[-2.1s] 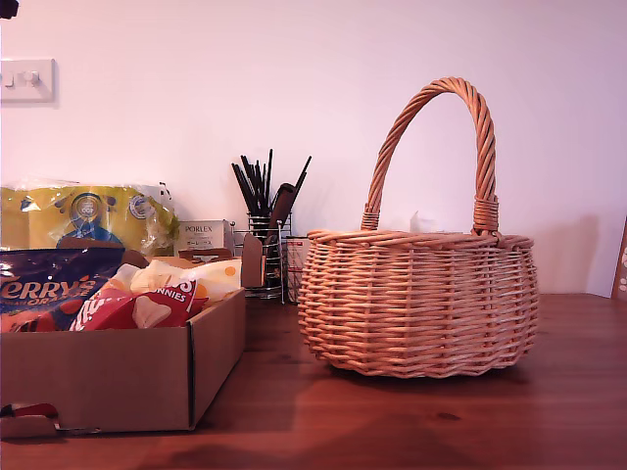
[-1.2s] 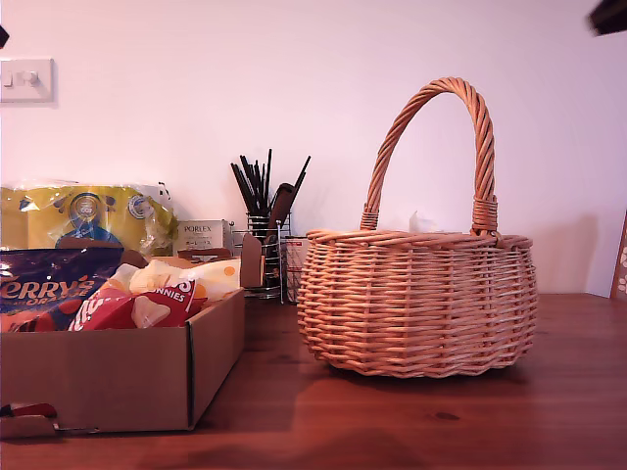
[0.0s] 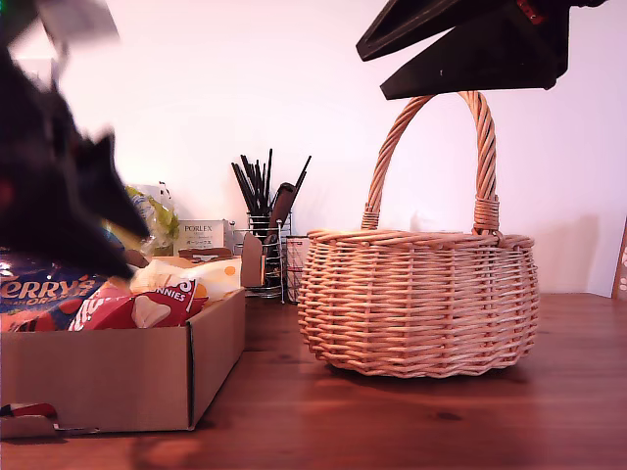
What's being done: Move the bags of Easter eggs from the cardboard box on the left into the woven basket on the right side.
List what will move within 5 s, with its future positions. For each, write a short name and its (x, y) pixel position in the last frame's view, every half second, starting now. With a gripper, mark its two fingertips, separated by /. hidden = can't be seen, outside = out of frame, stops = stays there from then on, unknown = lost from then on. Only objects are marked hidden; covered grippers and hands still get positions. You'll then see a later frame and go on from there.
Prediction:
red mini bunnies bag: (154, 302) (155, 305) (153, 310) (153, 278) (204, 173) (323, 138) (359, 176) (395, 214) hidden hidden hidden
left gripper: (131, 277)/(148, 236) (139, 336)/(157, 291) (150, 338)/(150, 315) (156, 296)/(154, 279) (214, 163)/(216, 153) (328, 123)/(329, 114) (360, 163)/(363, 154) (392, 202)/(397, 194) (370, 165)/(375, 157) (334, 109)/(340, 102) (240, 124)/(247, 117)
right gripper: (359, 53)/(383, 93) (360, 55)/(384, 95) (374, 83)/(398, 117) (383, 97)/(407, 128) (412, 131)/(436, 157) (445, 143)/(467, 167) (449, 137)/(469, 163) (452, 131)/(472, 158) (452, 128)/(472, 150) (451, 126)/(471, 142) (374, 120)/(396, 127)

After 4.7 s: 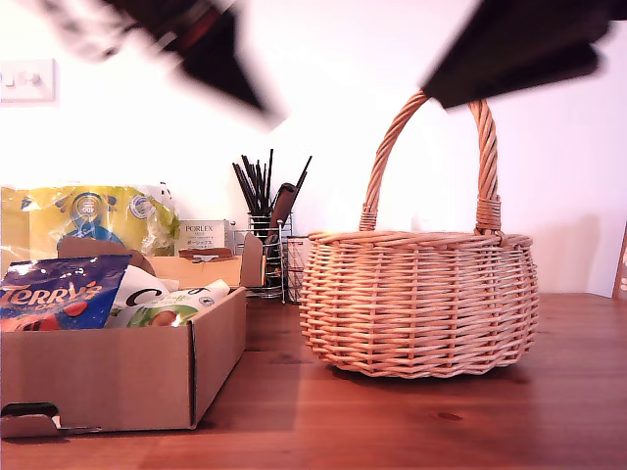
blue Terry's bag: (55, 303) (55, 303) (55, 303) (55, 303) (55, 303) (55, 303) (55, 303) (61, 306) (70, 311) (75, 315) (75, 315)
woven basket: (419, 272) (419, 273) (424, 274) (433, 276) (451, 281) (446, 278) stops
left gripper: (272, 119)/(277, 116) (218, 126)/(227, 117) (217, 124)/(226, 115) (215, 122)/(224, 113) (210, 120)/(218, 112) (213, 114)/(221, 105) (143, 131)/(149, 123) (100, 201)/(110, 188) (68, 283)/(83, 262) (44, 352)/(63, 326) (46, 351)/(62, 331)
right gripper: (423, 91)/(443, 106) (341, 139)/(365, 142) (377, 192)/(400, 194) (407, 223)/(429, 224) (397, 170)/(418, 176) (327, 128)/(343, 141) outside outside outside (477, 3)/(487, 13) (477, 3)/(487, 13)

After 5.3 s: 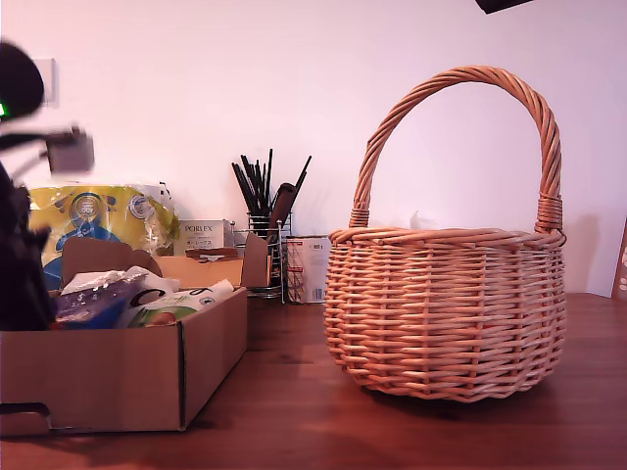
blue Terry's bag: (78, 314) (80, 314) (80, 314) (73, 316) (67, 319) (67, 316) (65, 295) (112, 240) (179, 172) (246, 104) (340, 104)
white and green bag: (166, 312) (166, 312) (166, 312) (157, 313) (151, 313) stops
left gripper: (44, 342)/(58, 323) (50, 303)/(63, 285) (31, 297)/(83, 300) (23, 339)/(90, 344) (28, 366)/(81, 366) (45, 369)/(73, 367) (67, 327)/(82, 327) (115, 255)/(129, 250) (172, 178)/(188, 165) (230, 101)/(247, 79) (325, 104)/(348, 75)
right gripper: (477, 3)/(487, 13) (476, 4)/(486, 15) (466, 11)/(478, 25) (457, 9)/(468, 25) (453, 6)/(465, 23) (451, 4)/(463, 20) (451, 4)/(462, 20) (451, 5)/(463, 20) (452, 6)/(464, 21) (452, 7)/(464, 22) outside

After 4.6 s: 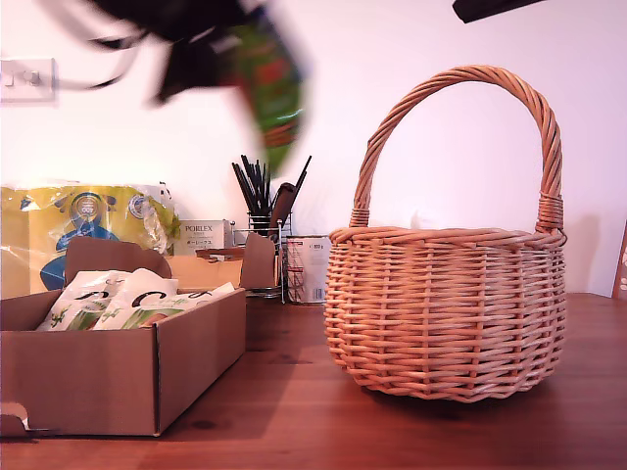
blue Terry's bag: (266, 84) (372, 113) (415, 167) (418, 224) stops
white and green bag: (150, 312) (150, 312) (150, 312) (150, 312) (150, 312) (150, 312) (150, 312) (149, 316) (144, 327) (141, 328) (122, 320)
left gripper: (247, 78)/(265, 54) (359, 115)/(384, 84) (417, 153)/(449, 119) (409, 163)/(439, 134) (276, 98)/(283, 92) (172, 180)/(179, 173) (155, 253)/(165, 233) (155, 319)/(170, 287) (149, 352)/(170, 325) (149, 358)/(166, 339) (138, 339)/(145, 327)
right gripper: (453, 7)/(464, 23) outside outside outside outside (395, 76)/(404, 88) (368, 89)/(378, 102) (361, 83)/(371, 97) stops

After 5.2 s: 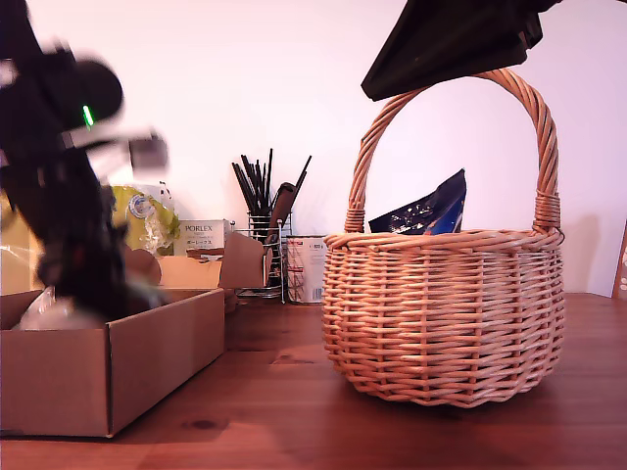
white and green bag: (106, 313) (118, 201) (309, 78) (420, 143) (436, 193) (447, 223) (446, 227) (442, 234) stops
left gripper: (122, 327)/(129, 315) (149, 204)/(159, 186) (327, 72)/(331, 57) (434, 146)/(438, 130) (445, 200)/(451, 183) (448, 224)/(464, 209) (430, 196)/(475, 187) (400, 127)/(410, 121) (263, 159)/(271, 152) (115, 201)/(123, 193) (72, 269)/(90, 251)
right gripper: (362, 86)/(373, 101) (363, 88)/(375, 103) (476, 65)/(490, 79) (523, 63)/(538, 78) (532, 54)/(546, 69) (537, 48)/(552, 64) (537, 48)/(552, 64) (529, 40)/(544, 55) (520, 30)/(534, 46) (511, 21)/(525, 37) (506, 26)/(520, 42)

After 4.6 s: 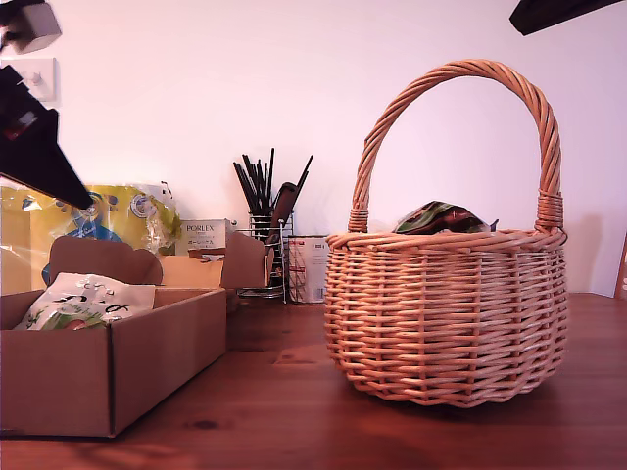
white and green bag: (82, 313) (84, 315) (86, 317) (75, 322) (64, 326) (126, 337) (188, 348) (250, 358) (250, 358) (250, 360) (246, 367)
left gripper: (85, 210)/(93, 202) (69, 284)/(90, 263) (53, 358)/(86, 324) (55, 355)/(77, 331) (58, 352)/(68, 339) (119, 300)/(129, 288) (181, 247)/(190, 237) (242, 194)/(251, 186) (263, 269)/(267, 251) (261, 371)/(261, 325) (268, 407)/(272, 358)
right gripper: (509, 19)/(523, 35) (505, 27)/(519, 44) (501, 36)/(515, 52) (501, 36)/(515, 52) (501, 36)/(515, 52) (506, 40)/(520, 55) (512, 44)/(525, 58) (517, 48)/(530, 61) (514, 44)/(527, 57) stops

